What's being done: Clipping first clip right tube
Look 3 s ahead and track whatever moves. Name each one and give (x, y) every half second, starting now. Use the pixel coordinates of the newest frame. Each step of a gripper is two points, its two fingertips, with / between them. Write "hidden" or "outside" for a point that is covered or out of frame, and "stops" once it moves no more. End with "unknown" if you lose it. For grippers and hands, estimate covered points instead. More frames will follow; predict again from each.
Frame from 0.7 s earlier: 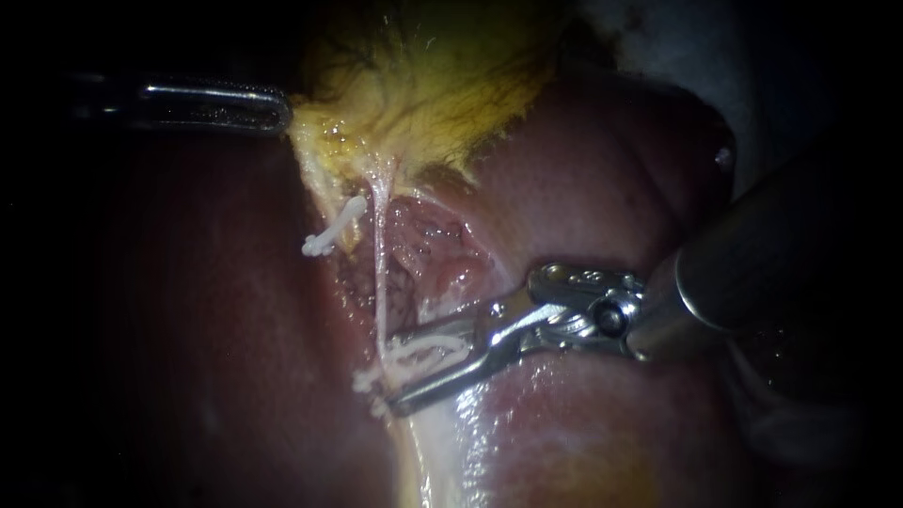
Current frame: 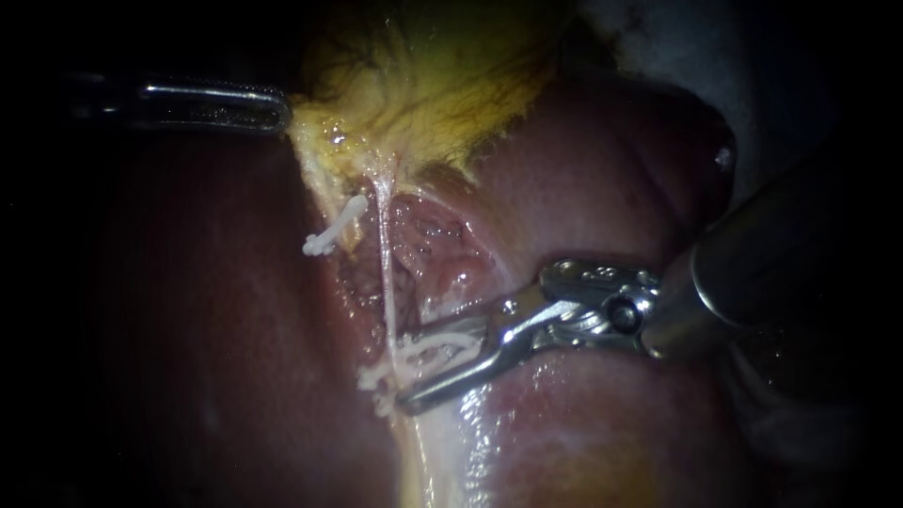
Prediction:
white surgical clip: (436, 353) (457, 343) (470, 320) (451, 314) (420, 337) (415, 374) (408, 373)
right gripper: (392, 343)/(404, 408) (416, 330)/(425, 395) (426, 306)/(439, 373) (410, 300)/(422, 362) (378, 322)/(395, 388) (363, 362)/(395, 425) (360, 384)/(374, 411)

